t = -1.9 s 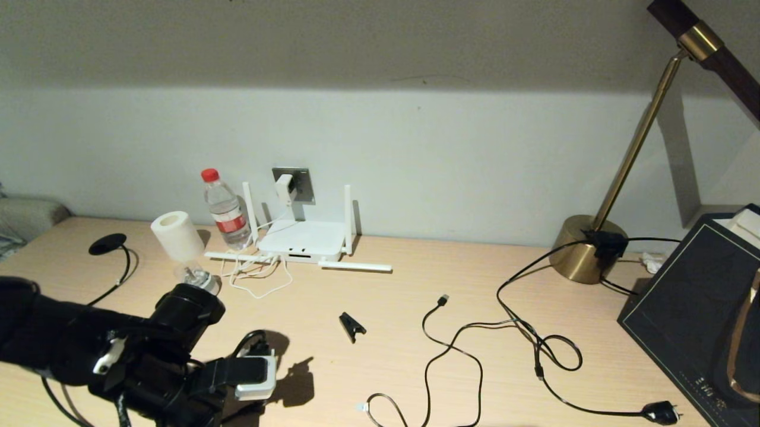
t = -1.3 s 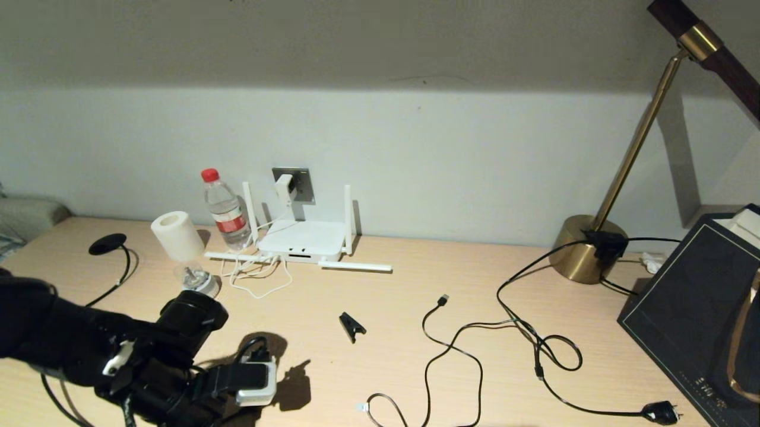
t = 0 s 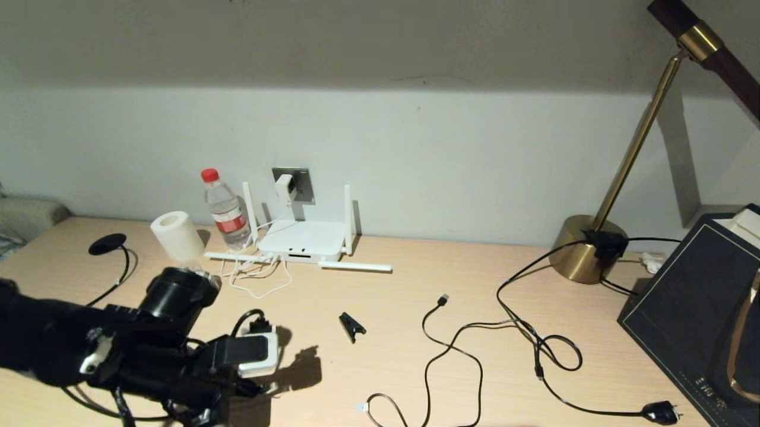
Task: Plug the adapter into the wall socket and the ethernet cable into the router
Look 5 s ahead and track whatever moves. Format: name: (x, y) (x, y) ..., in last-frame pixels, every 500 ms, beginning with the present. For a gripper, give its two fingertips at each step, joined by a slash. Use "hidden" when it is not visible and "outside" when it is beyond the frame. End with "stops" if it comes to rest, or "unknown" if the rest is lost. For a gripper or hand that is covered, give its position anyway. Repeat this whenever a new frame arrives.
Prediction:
black ethernet cable with clear plug: (264, 388) (281, 274) (303, 246) (318, 232) (318, 235) (331, 221) (365, 221) (408, 233) (452, 244) (444, 241) (437, 247)
robot's left gripper: (247, 385)/(247, 388) (274, 268)/(275, 272) (303, 215)/(303, 219) (315, 221)/(316, 225) (309, 233)/(309, 237) (306, 221)/(307, 225) (381, 201)/(382, 206) (432, 214)/(433, 218) (432, 228)/(432, 232) (427, 226)/(427, 230) (425, 229)/(425, 233)
robot's right gripper: outside outside outside outside outside outside (605, 235)/(601, 238) (543, 224)/(541, 225) (477, 239)/(493, 238) (446, 250)/(468, 246) (444, 248)/(469, 245)

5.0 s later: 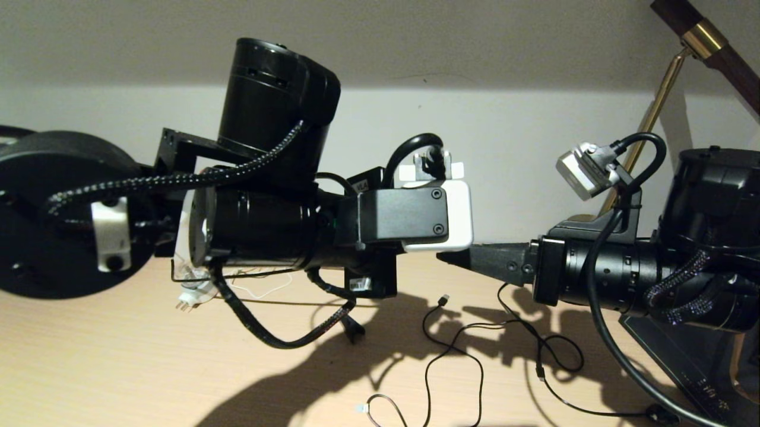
black ethernet cable with clear plug: (437, 247) hidden hidden hidden hidden hidden hidden (436, 180) (434, 166) (440, 174) (442, 178)
robot's left gripper: (425, 229)/(425, 233) (429, 230)/(429, 235) (436, 232)/(436, 236) (438, 233)/(439, 237) (442, 235)/(442, 240) (443, 223)/(445, 260) (422, 176)/(431, 252) (378, 114)/(402, 206) (406, 109)/(420, 211) (448, 117)/(449, 222) (452, 107)/(454, 205)
robot's right gripper: (444, 248)/(469, 245) (443, 243)/(469, 241) (445, 244)/(468, 242) (456, 242)/(460, 242) (457, 242)/(459, 242) (460, 240)/(462, 240) (469, 223)/(471, 225) (446, 166)/(447, 173) (451, 157)/(450, 165) (458, 168)/(458, 176) (457, 170)/(457, 178)

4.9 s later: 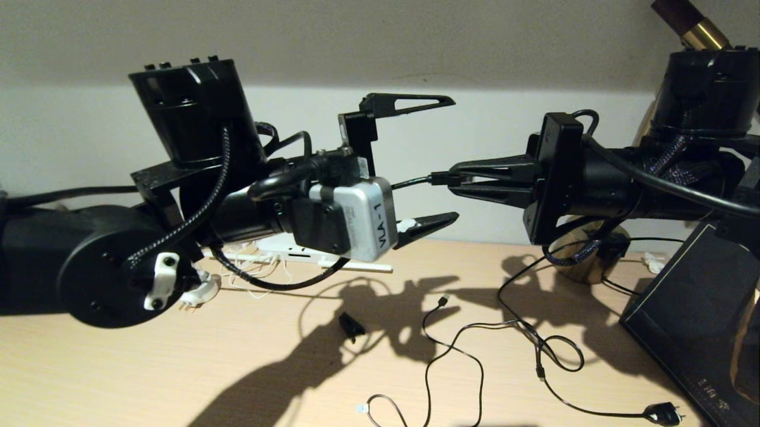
black ethernet cable with clear plug: (442, 178) (443, 178) (443, 180) (439, 190) (416, 208) (365, 235) (313, 262) (347, 220) (380, 179) (418, 144) (441, 147)
robot's left gripper: (452, 103)/(455, 210) (435, 143)/(437, 182) (435, 166)/(435, 170) (435, 173)/(435, 177) (391, 185)/(392, 189) (324, 203)/(326, 204) (306, 272)/(308, 273) (314, 229)/(316, 232) (363, 166)/(365, 171) (400, 137)/(401, 142) (420, 140)/(421, 145)
robot's right gripper: (457, 170)/(457, 178) (458, 171)/(458, 179) (459, 170)/(459, 178) (460, 158)/(458, 192) (512, 138)/(503, 204) (602, 260)/(616, 272) (734, 355)/(735, 354) (678, 268)/(677, 269) (537, 168)/(534, 184) (513, 114)/(501, 194) (501, 67)/(485, 184)

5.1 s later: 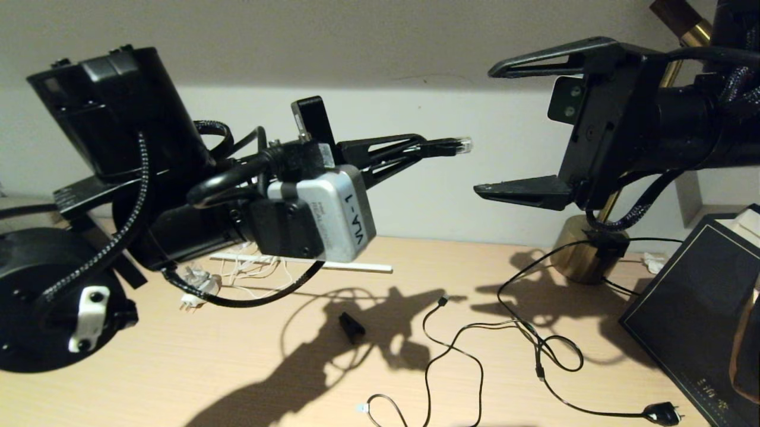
black ethernet cable with clear plug: (444, 147) (459, 149) (460, 152) (461, 152) (461, 150) (461, 149) (461, 149) (464, 149) (466, 155) (441, 186) (355, 244)
robot's left gripper: (423, 140)/(424, 146) (435, 141)/(436, 147) (438, 143)/(438, 148) (439, 142)/(440, 148) (437, 108)/(445, 179) (444, 82)/(454, 190) (447, 81)/(457, 191) (458, 137)/(458, 141) (463, 140)/(463, 145) (429, 189)/(430, 193) (338, 233)/(340, 236)
robot's right gripper: (498, 65)/(482, 183) (480, 74)/(469, 185) (464, 137)/(463, 149) (463, 138)/(462, 150) (467, 137)/(466, 149) (471, 132)/(470, 145) (470, 135)/(469, 147) (468, 136)/(467, 149) (465, 140)/(464, 152) (491, 101)/(484, 176) (613, 185)/(603, 220)

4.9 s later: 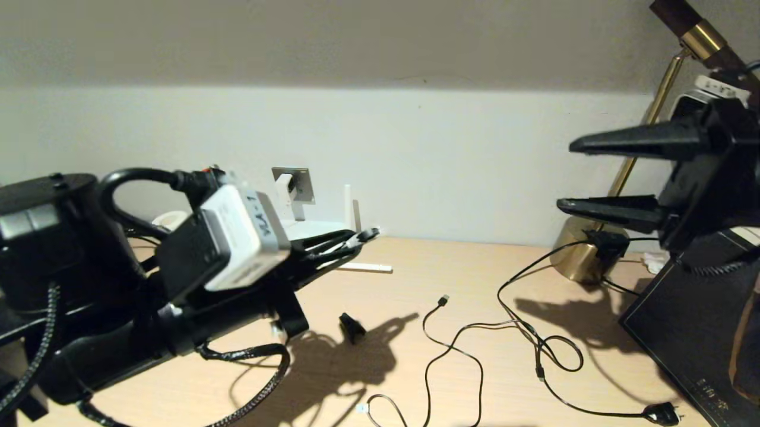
black ethernet cable with clear plug: (362, 238) (337, 258) (329, 276) (322, 304) (312, 318) (298, 301) (290, 289) (288, 287) (287, 283) (291, 277) (291, 273)
robot's left gripper: (353, 234)/(354, 237) (323, 257)/(325, 257) (314, 271)/(316, 271) (312, 302)/(314, 302) (300, 325)/(302, 325) (286, 304)/(288, 304) (278, 285)/(280, 285) (284, 291)/(285, 291) (282, 287)/(284, 287) (284, 280)/(286, 280) (285, 277)/(287, 277)
robot's right gripper: (579, 141)/(566, 199) (728, 307)/(728, 307) outside outside outside outside stops

